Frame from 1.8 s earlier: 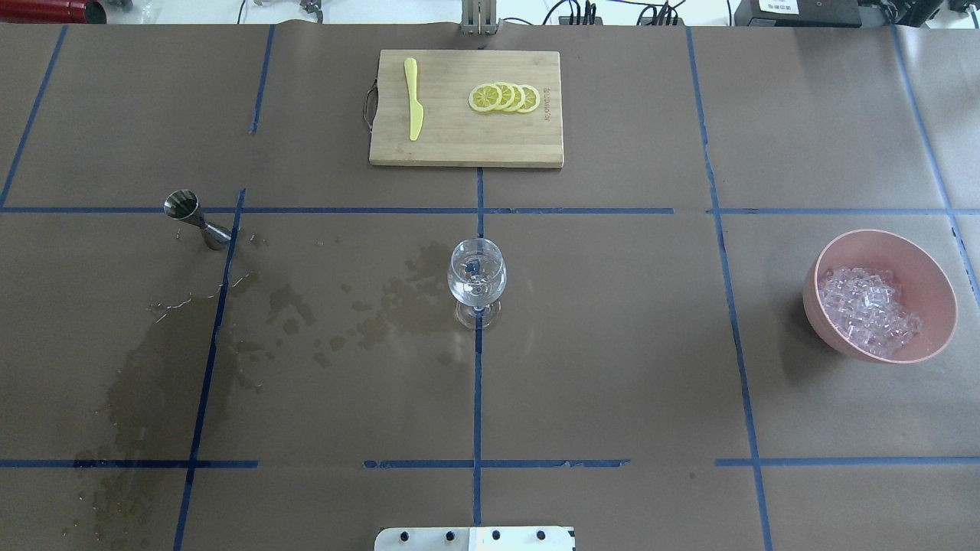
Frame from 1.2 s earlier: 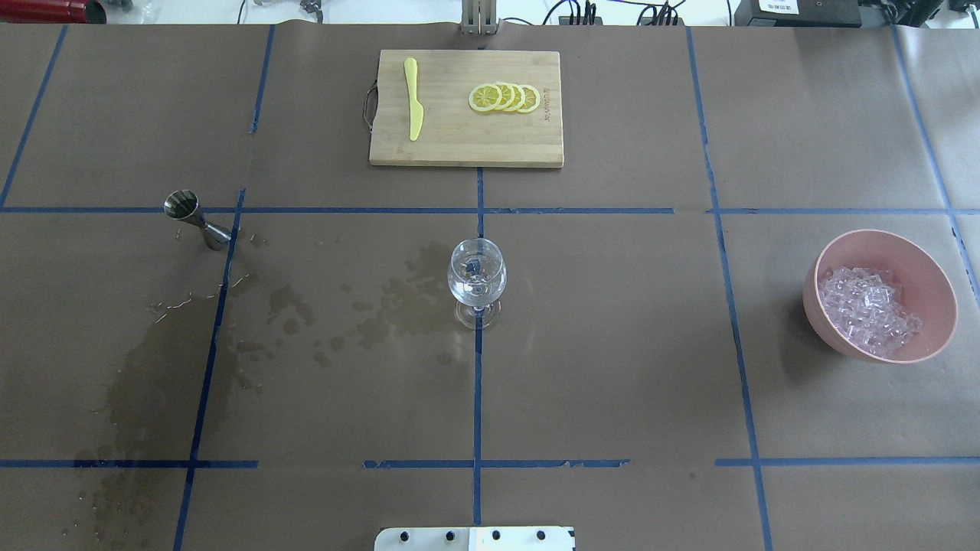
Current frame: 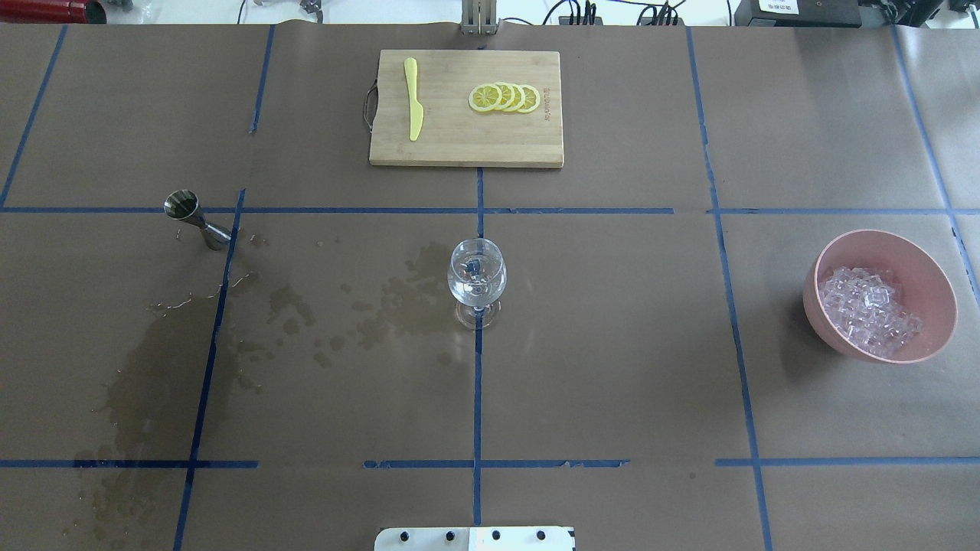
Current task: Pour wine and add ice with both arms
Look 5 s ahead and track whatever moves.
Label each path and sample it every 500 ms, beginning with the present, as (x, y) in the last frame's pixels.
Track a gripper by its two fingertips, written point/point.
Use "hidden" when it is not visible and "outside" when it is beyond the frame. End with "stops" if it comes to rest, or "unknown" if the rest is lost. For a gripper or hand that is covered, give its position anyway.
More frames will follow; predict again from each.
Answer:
robot's left gripper: outside outside (106, 118)/(164, 133) (137, 133)/(200, 138) (118, 142)/(182, 143) (131, 172)/(193, 175) (145, 195)/(204, 198) (153, 211)/(211, 213) (170, 220)/(226, 222) (181, 221)/(228, 223) (194, 219)/(220, 220)

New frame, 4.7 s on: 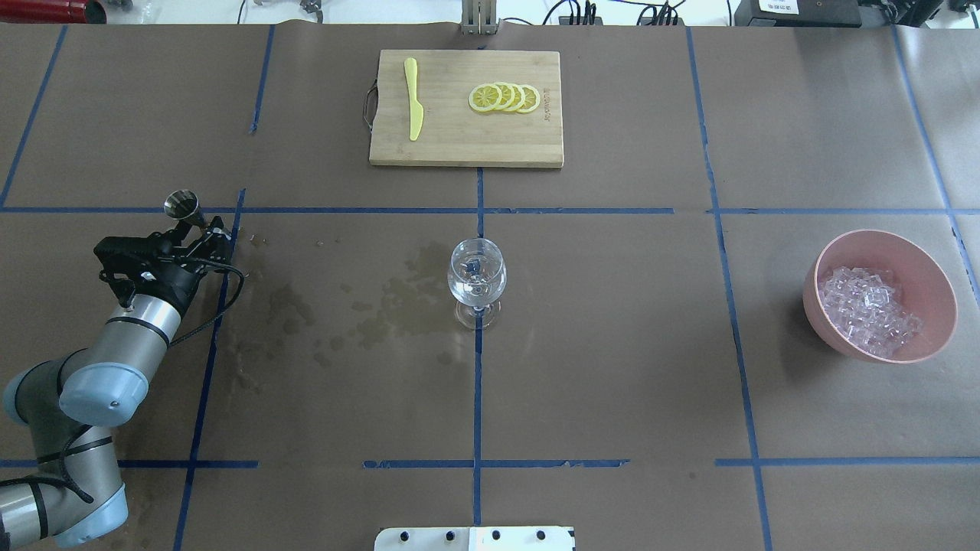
steel jigger: (198, 220) (198, 220) (199, 218) (199, 215) (203, 204) (212, 185) (241, 184) (284, 194) (337, 225) (393, 245) (406, 242)
robot's left gripper: (190, 219)/(223, 221) (195, 218)/(221, 219) (199, 218)/(216, 218) (201, 216)/(214, 216) (207, 204)/(219, 204) (219, 186)/(232, 188) (248, 180)/(261, 187) (293, 189)/(306, 199) (344, 227)/(354, 239) (391, 245)/(399, 259) (406, 241)/(412, 255)

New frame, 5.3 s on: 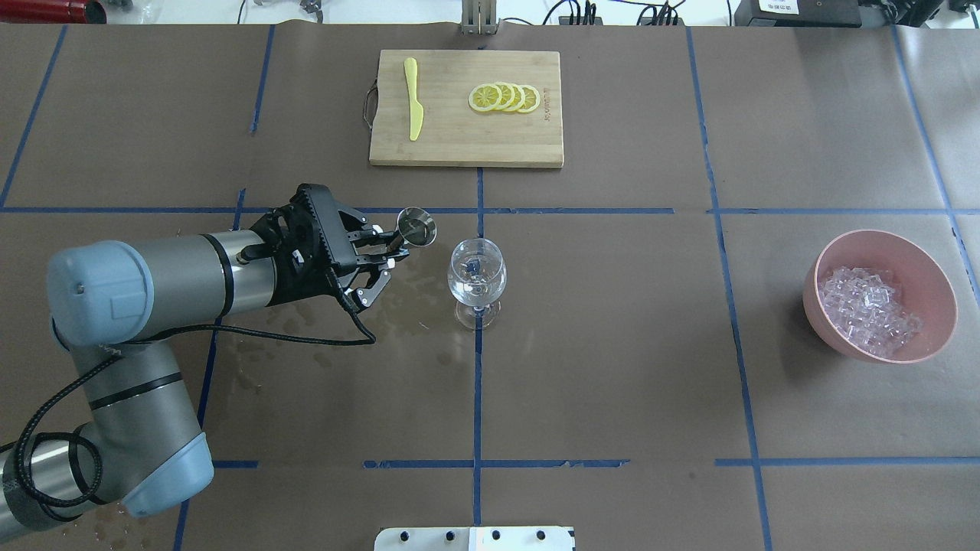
steel jigger: (409, 239) (414, 233) (418, 230) (419, 230) (424, 230) (430, 235) (426, 236) hidden (413, 242) stops
robot's left gripper: (402, 238)/(408, 252) (413, 228)/(419, 243) (408, 228)/(412, 243) (407, 228)/(411, 244) (413, 231)/(416, 247) (421, 234)/(424, 250) (412, 229)/(413, 245) (412, 241)/(412, 258) (411, 234)/(410, 250) stops

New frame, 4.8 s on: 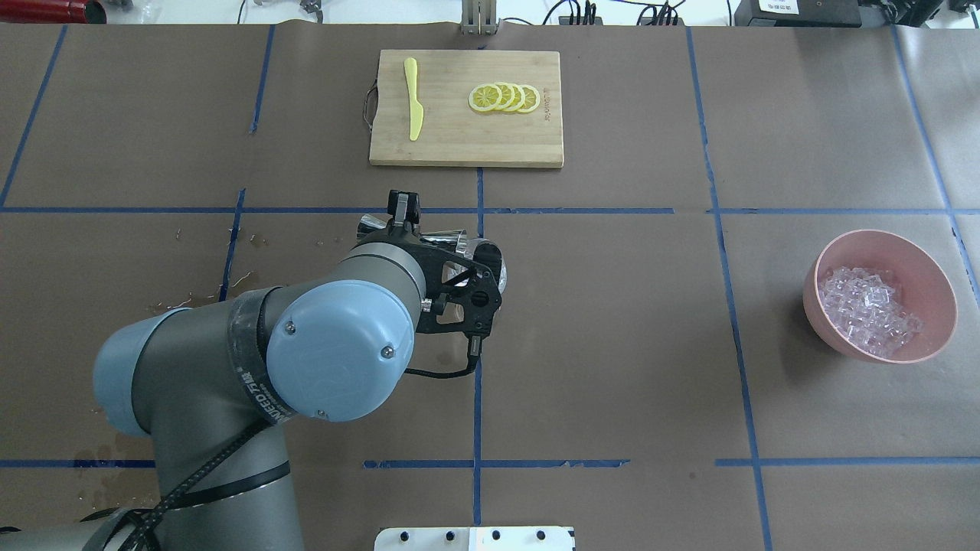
steel jigger: (415, 239) (419, 236) (420, 223) (424, 223) (330, 219) (231, 215) (154, 208) (126, 222) (112, 250) (145, 278) (158, 294)
robot's left gripper: (412, 229)/(410, 245) (415, 226)/(413, 242) (417, 213)/(418, 230) (404, 218)/(409, 235) (349, 211)/(359, 227) (254, 228)/(266, 238) (149, 203)/(163, 209) (109, 218)/(123, 221) (119, 248)/(133, 251) (155, 279)/(168, 281) (166, 291)/(179, 294)

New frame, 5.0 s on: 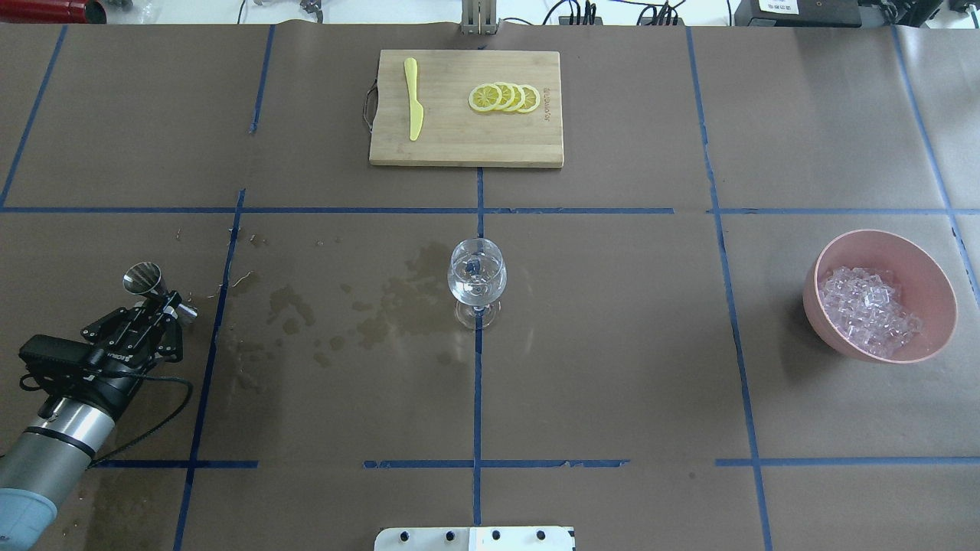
steel jigger: (158, 294) (169, 302) (177, 305) (179, 306) (177, 306) stops
robot's left gripper: (166, 291)/(179, 293) (179, 297)/(192, 300) (186, 302)/(198, 304) (185, 303)/(198, 306) (184, 303)/(197, 306) (182, 304)/(195, 307) (172, 303)/(202, 309) (151, 299)/(206, 310) (135, 279)/(193, 294) (117, 241)/(180, 261) (92, 147)/(158, 181)

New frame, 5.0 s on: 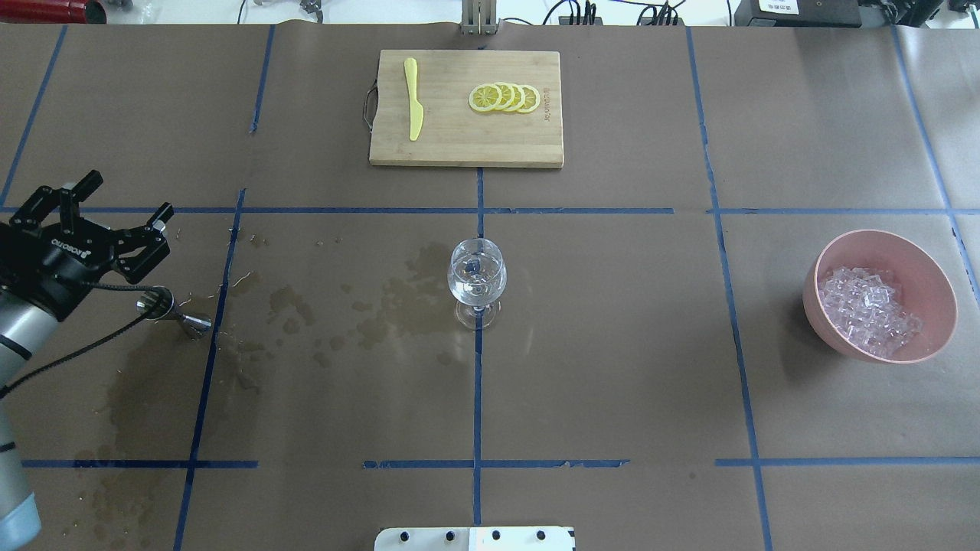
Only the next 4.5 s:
robot's left gripper: (93, 149)/(160, 183) (7, 91)/(76, 129) outside outside outside stops
robot's right gripper: outside outside outside outside outside (916, 233)/(974, 230) (891, 284)/(947, 279) (878, 299)/(916, 296) (859, 294)/(895, 292) (863, 296)/(887, 294)

